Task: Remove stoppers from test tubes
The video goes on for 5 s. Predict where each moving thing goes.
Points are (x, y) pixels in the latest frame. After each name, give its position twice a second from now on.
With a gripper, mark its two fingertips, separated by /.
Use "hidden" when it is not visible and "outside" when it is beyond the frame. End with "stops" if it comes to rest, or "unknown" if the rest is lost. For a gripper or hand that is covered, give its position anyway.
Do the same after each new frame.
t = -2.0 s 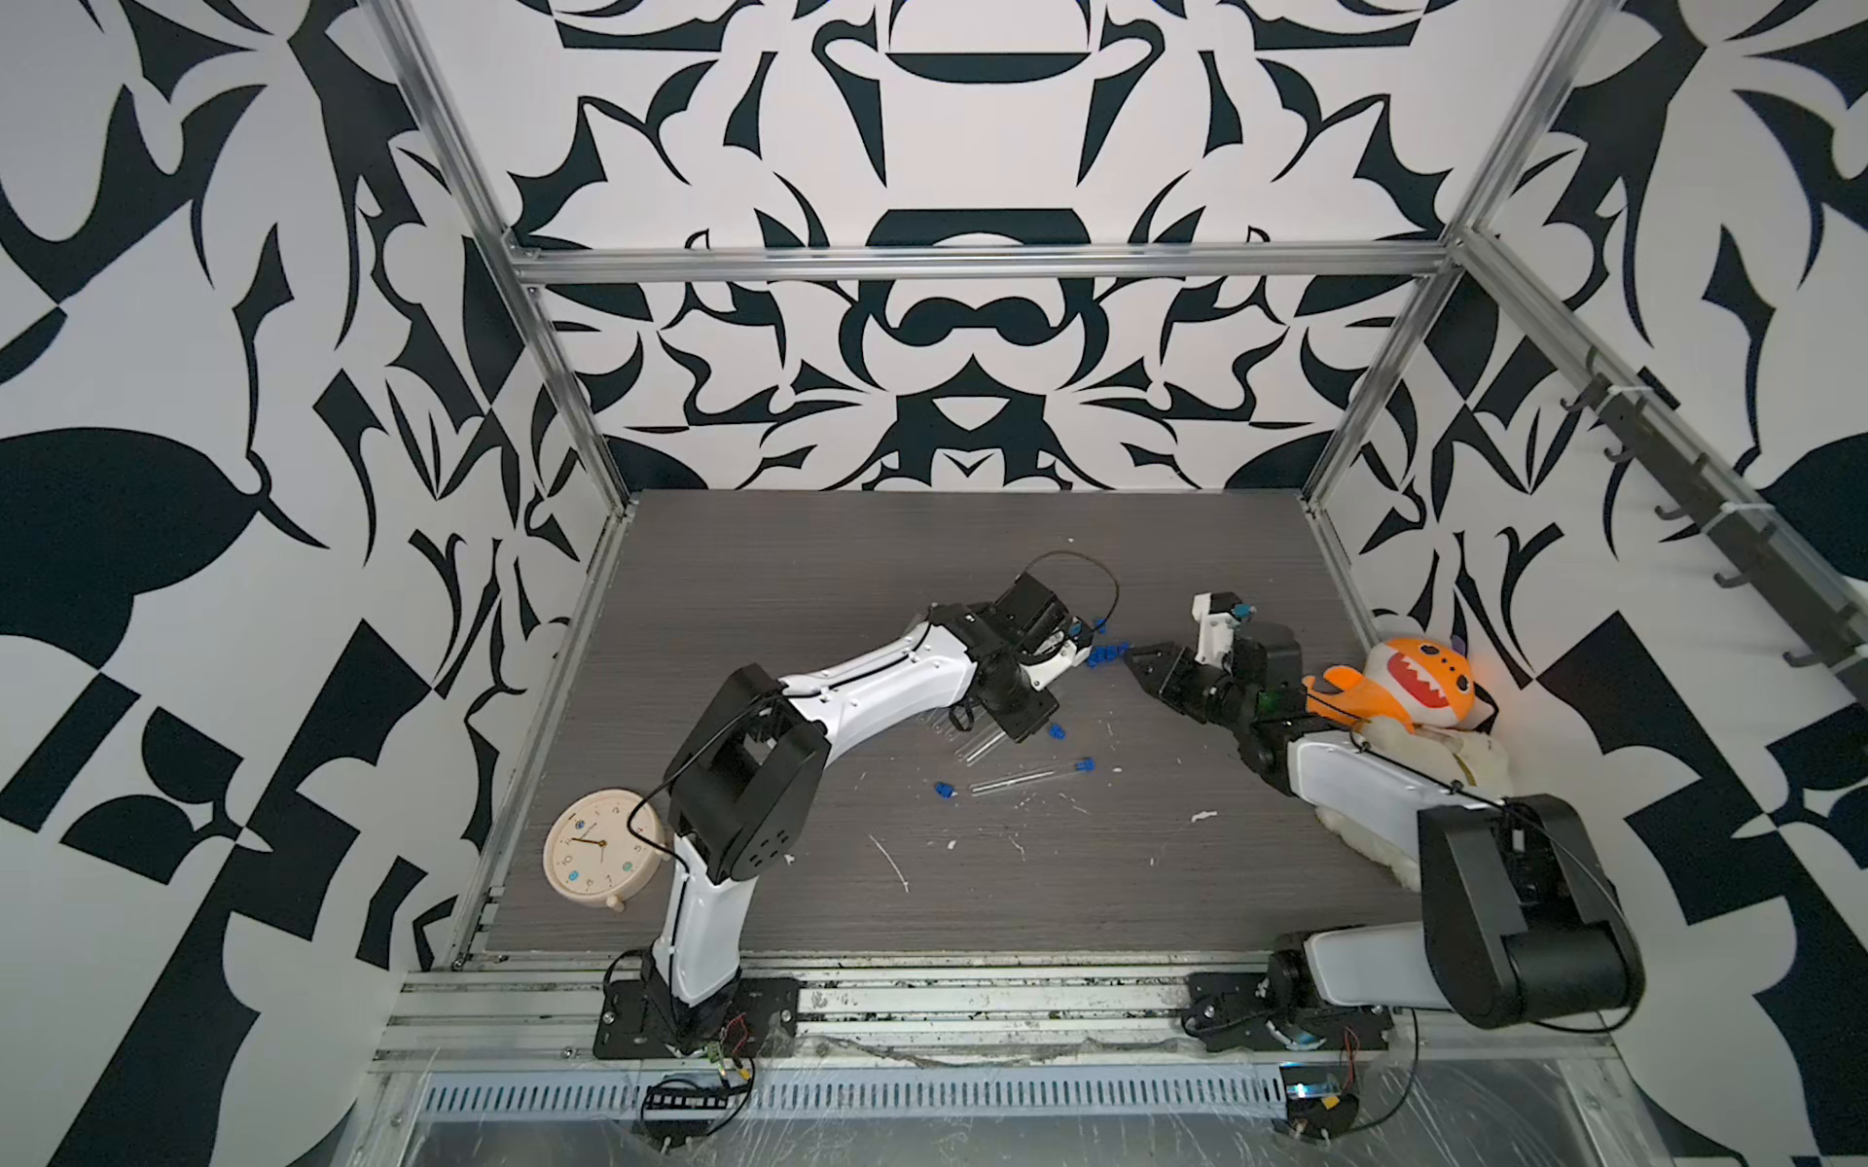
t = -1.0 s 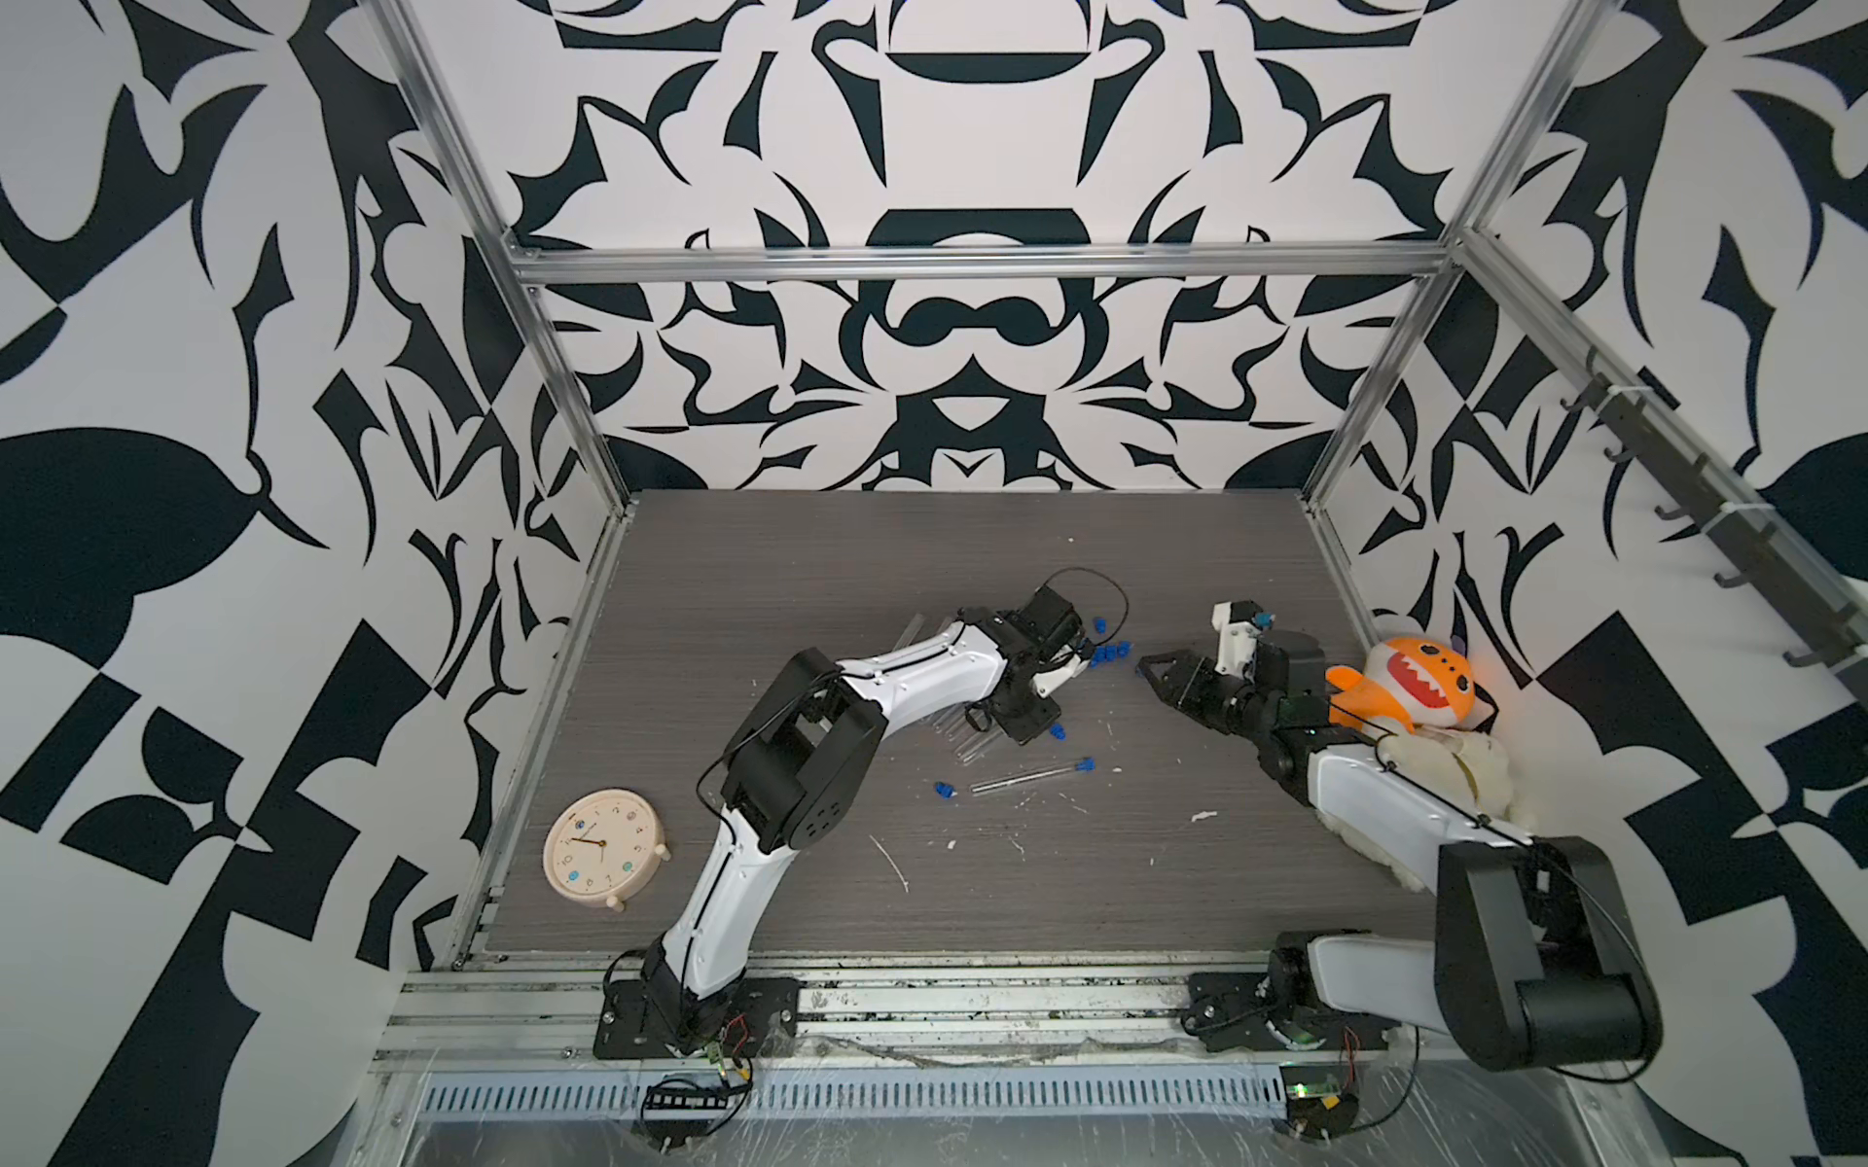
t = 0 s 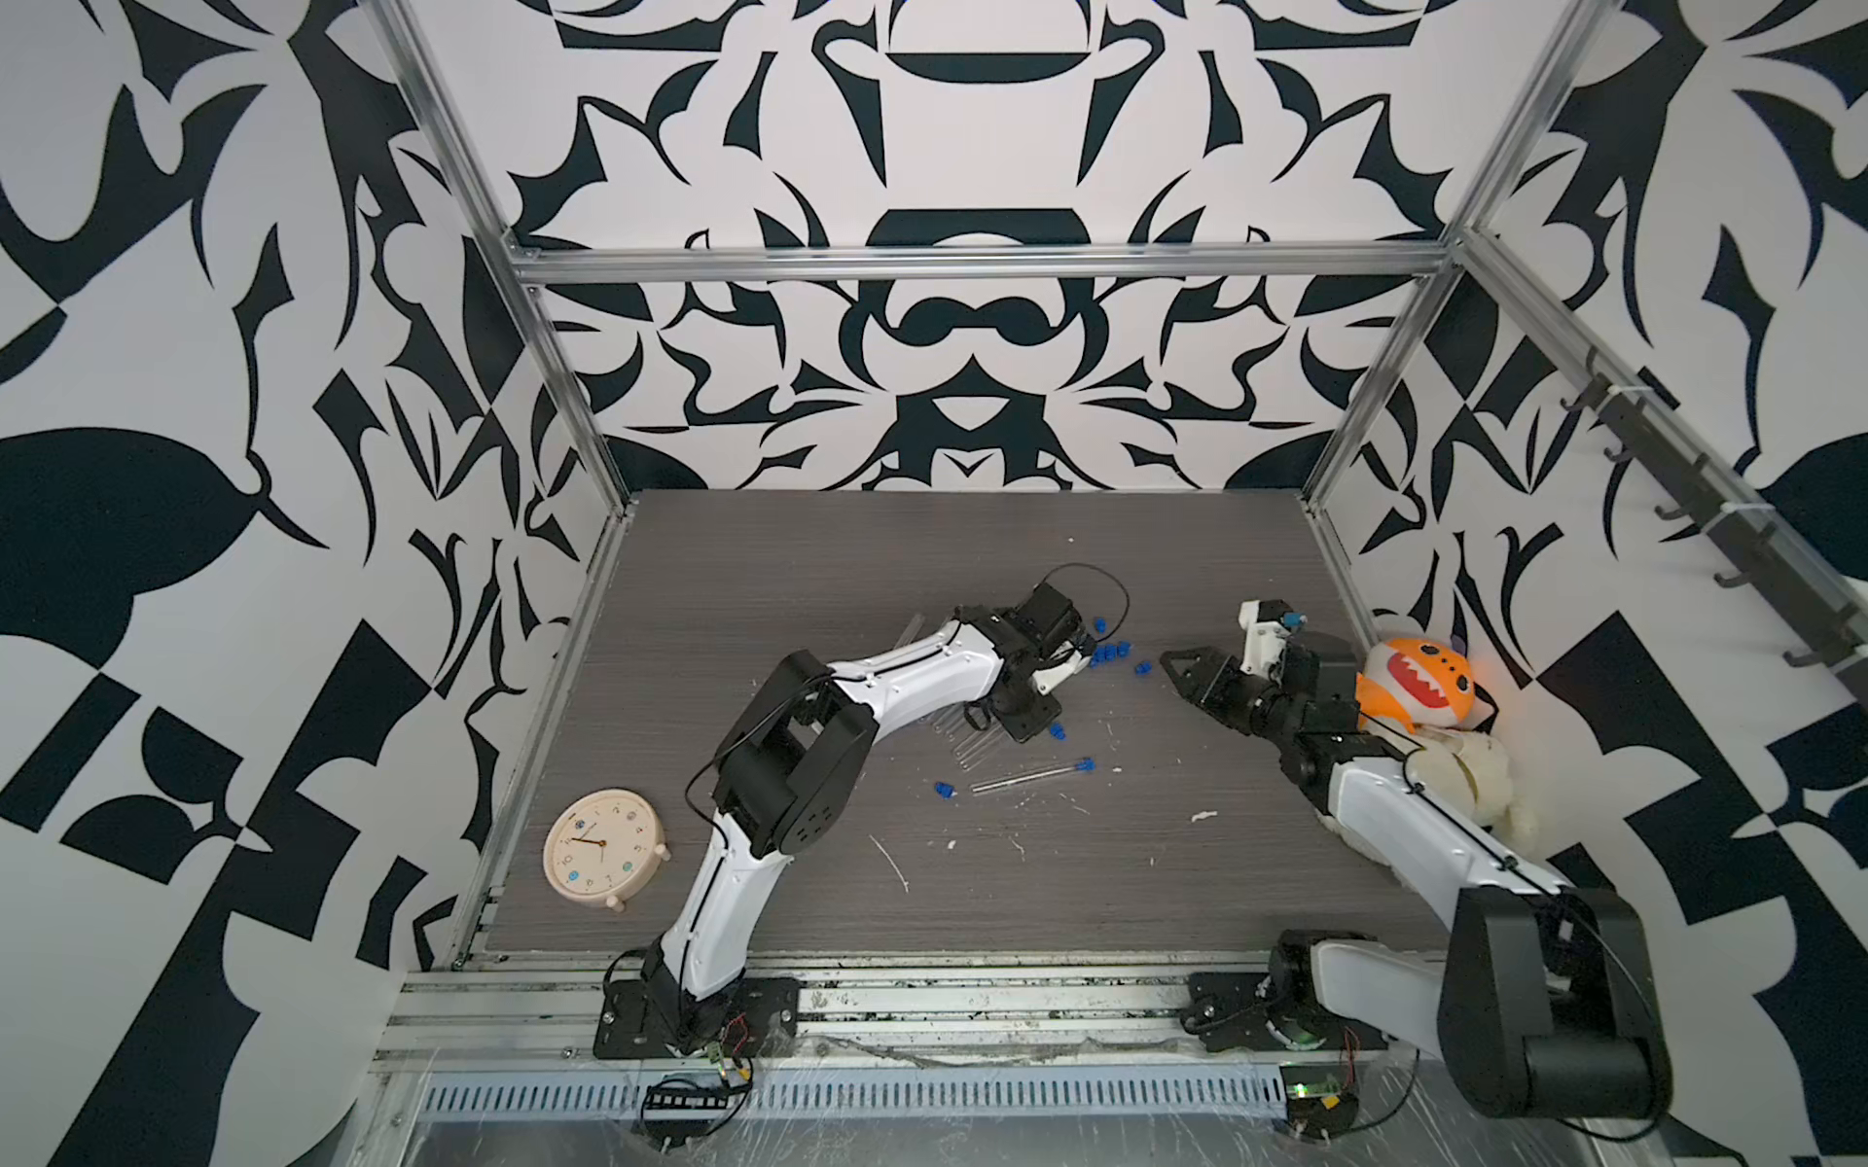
clear test tube: (1024, 779) (1024, 779) (1024, 779) (1027, 781) (1030, 782) (1037, 764) (1046, 743) (1050, 733) stops
blue stopper: (1086, 764) (1086, 764) (1086, 764) (1088, 767) (1086, 760) (1092, 736) (1099, 709) (1103, 696) stops
left gripper: (1016, 732)/(1001, 715) (1024, 765)/(1012, 746) (1030, 791)/(1022, 770) (1035, 788)/(1029, 775) (1039, 788)/(1033, 776) (1044, 770)/(1037, 760) (1050, 748)/(1041, 739) (1051, 742)/(1042, 733) stops
right gripper: (1162, 654)/(1162, 671) (1155, 686)/(1155, 702) (1153, 710)/(1153, 725) (1172, 709)/(1170, 724) (1176, 711)/(1176, 726) (1152, 701)/(1152, 717) (1121, 688)/(1121, 705) (1106, 686)/(1103, 701) stops

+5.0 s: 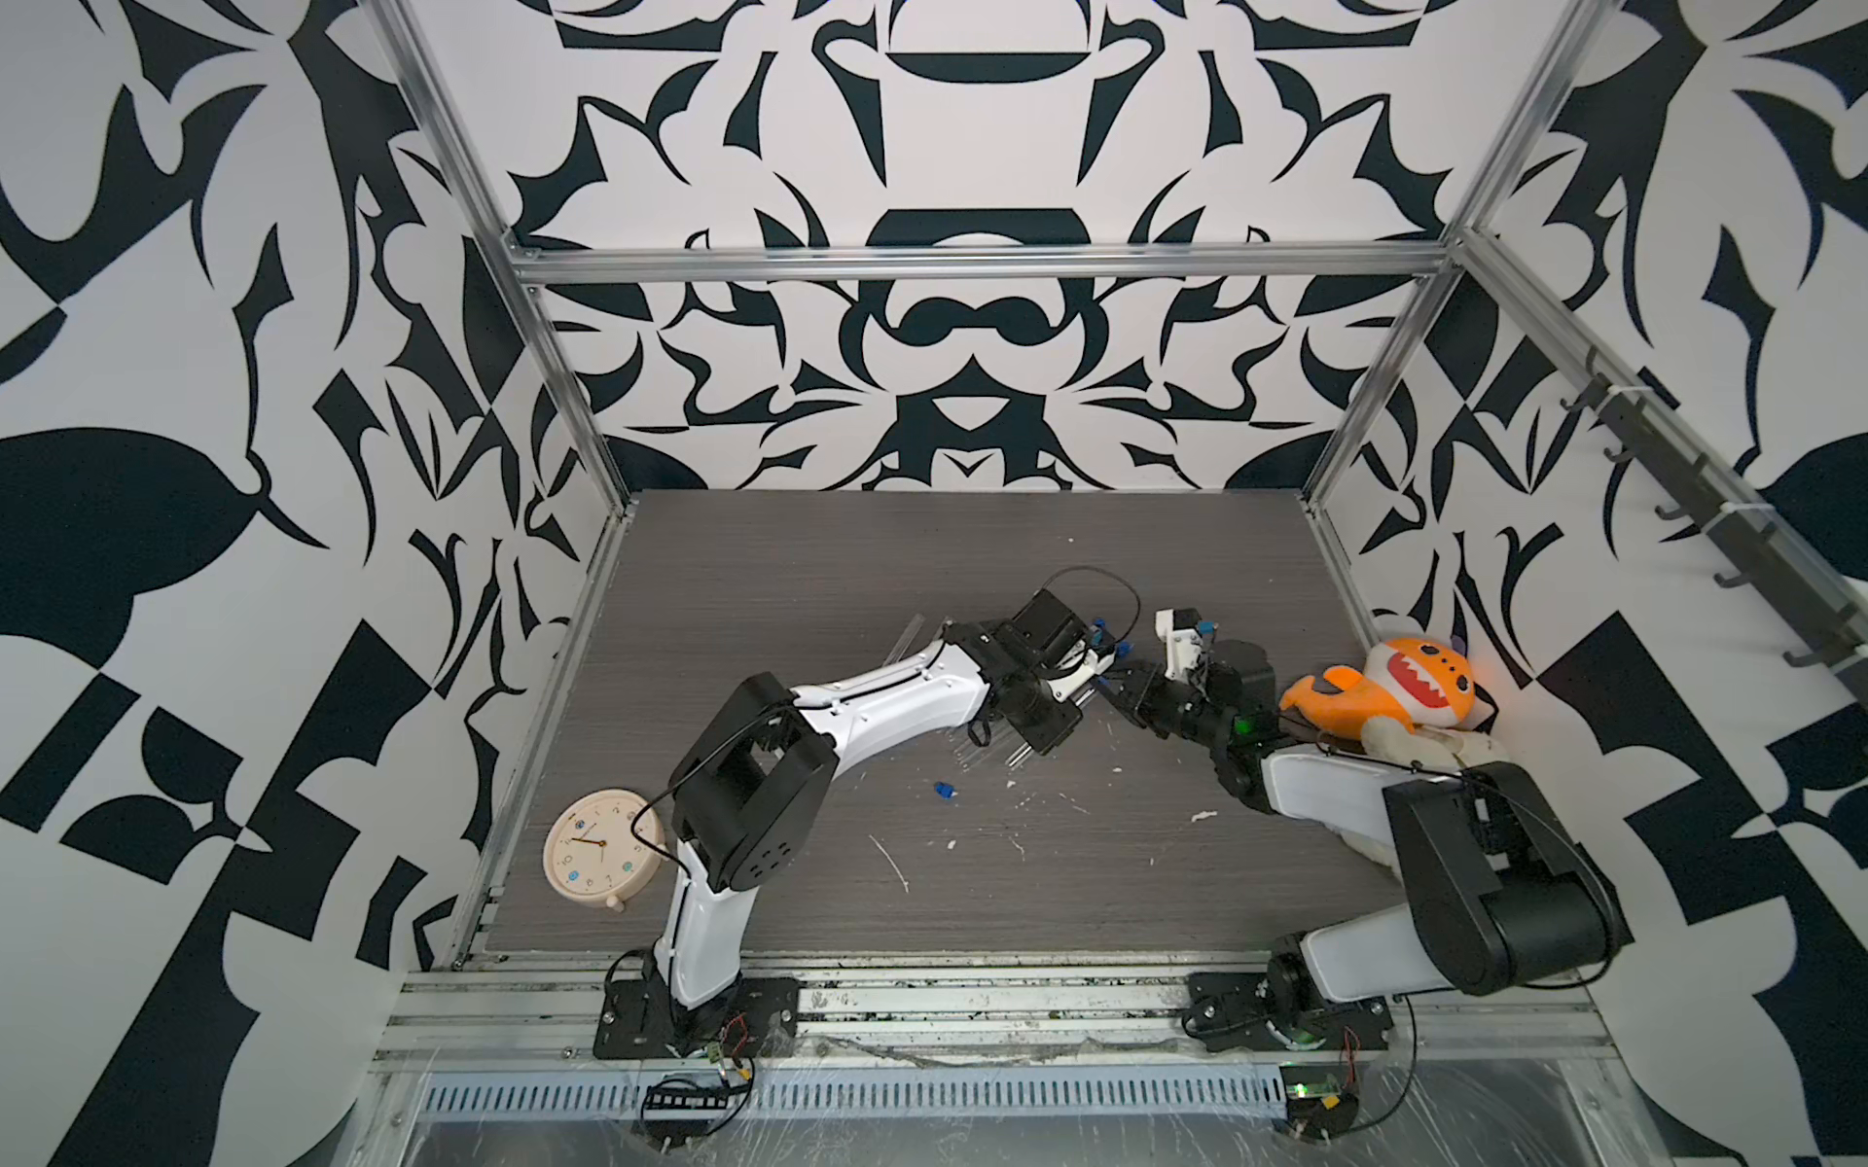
clear test tube: (1051, 724) (1048, 721) (1048, 720) (1047, 719) (1046, 718) (1039, 725) (1015, 756) (1012, 764) stops
blue stopper: (1100, 683) (1097, 680) (1097, 680) (1097, 679) (1097, 678) (1102, 671) (1125, 651) (1136, 678) (1139, 718) stops
left gripper: (1051, 732)/(1042, 724) (1048, 732)/(1039, 724) (1048, 732)/(1039, 723) (1047, 731)/(1038, 722) (1046, 730)/(1037, 721) (1041, 735)/(1032, 726) (1021, 759)/(1012, 751) (1019, 767)/(1010, 758) stops
right gripper: (1100, 677)/(1097, 689) (1097, 674)/(1094, 686) (1097, 674)/(1094, 685) (1097, 673)/(1094, 684) (1097, 672)/(1094, 683) (1103, 666)/(1100, 677) (1128, 645)/(1125, 656) (1135, 671)/(1133, 683) (1135, 705)/(1135, 718) (1133, 701)/(1135, 718) (1139, 689)/(1140, 708)

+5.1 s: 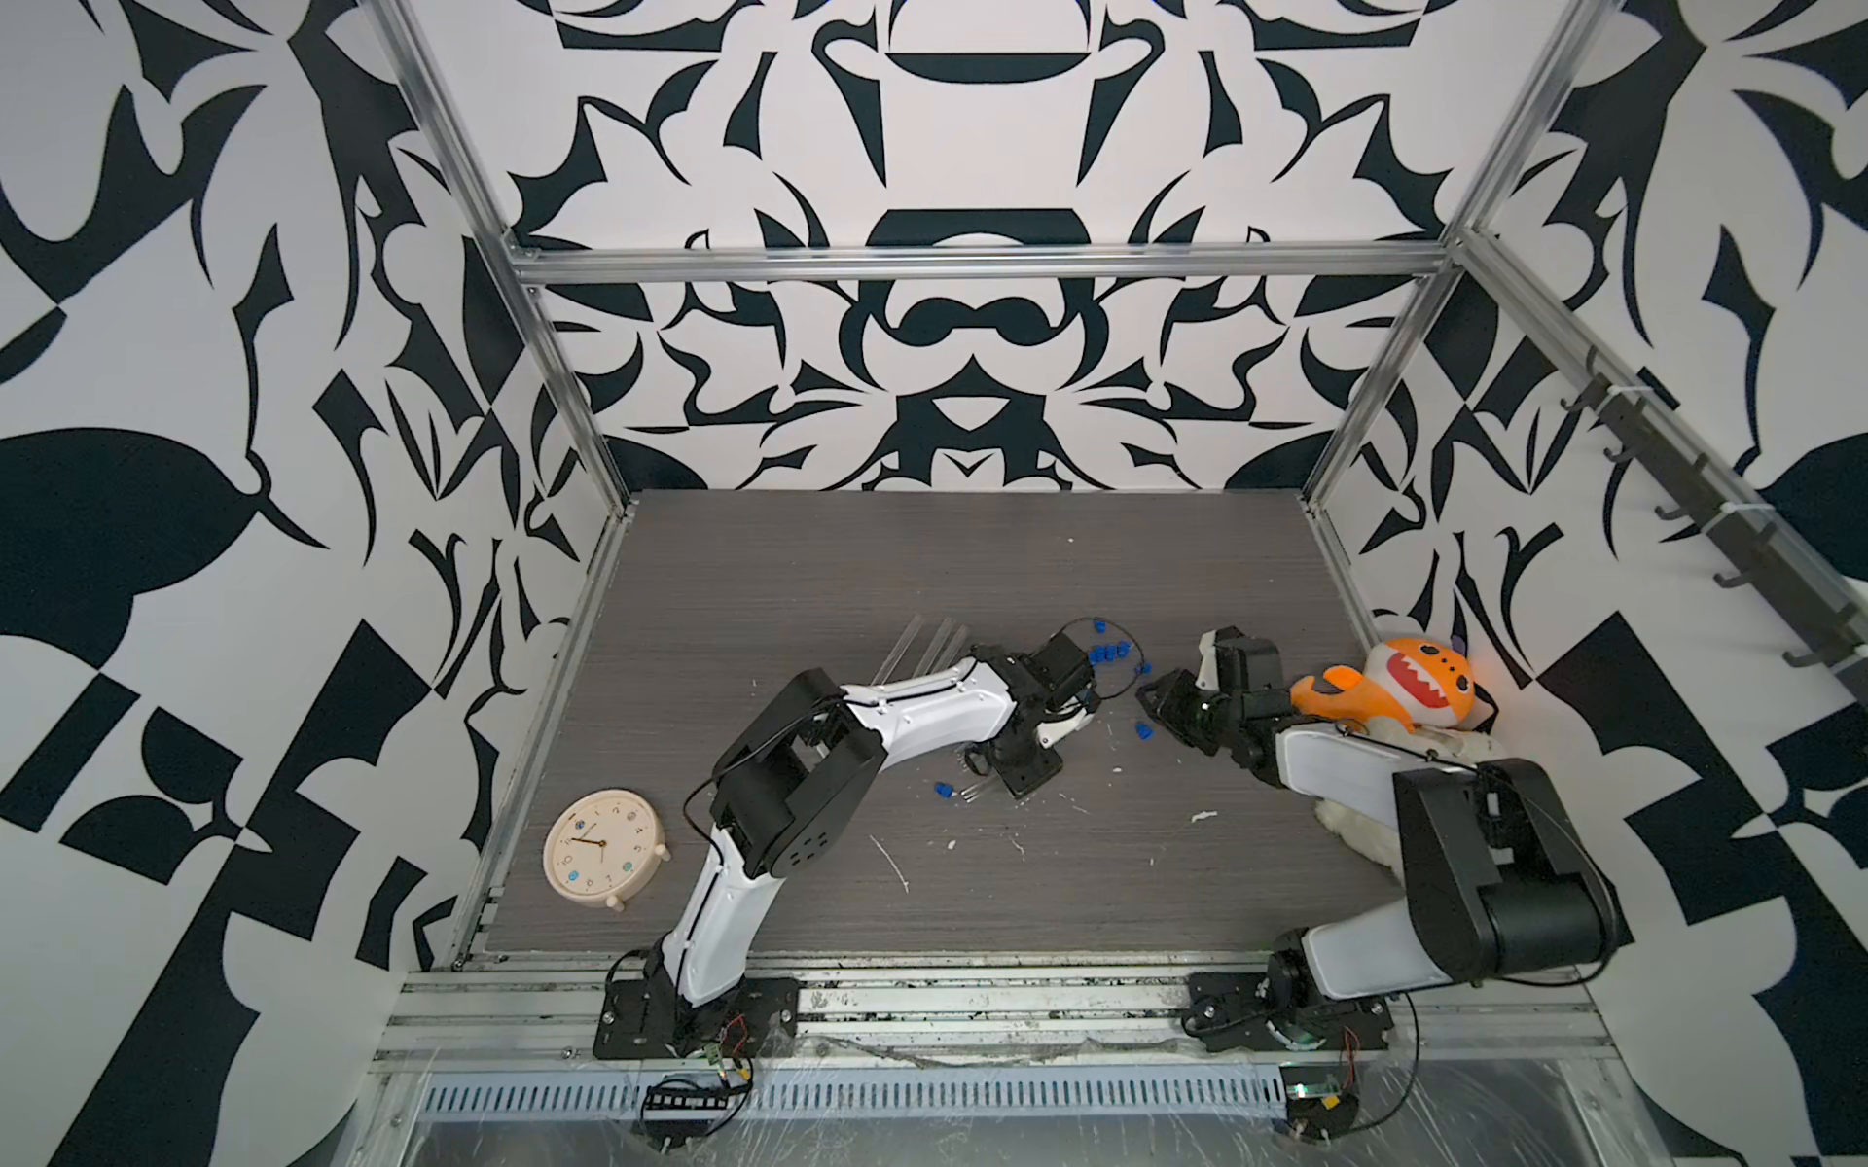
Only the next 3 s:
left gripper: (1022, 779)/(1010, 761) (1057, 750)/(1036, 735) (779, 645)/(762, 595) (750, 691)/(738, 651) stops
right gripper: (1141, 686)/(1141, 706) (1170, 668)/(1173, 703) (1211, 674)/(1205, 724) (1182, 691)/(1179, 738) (1176, 671)/(1173, 721) stops

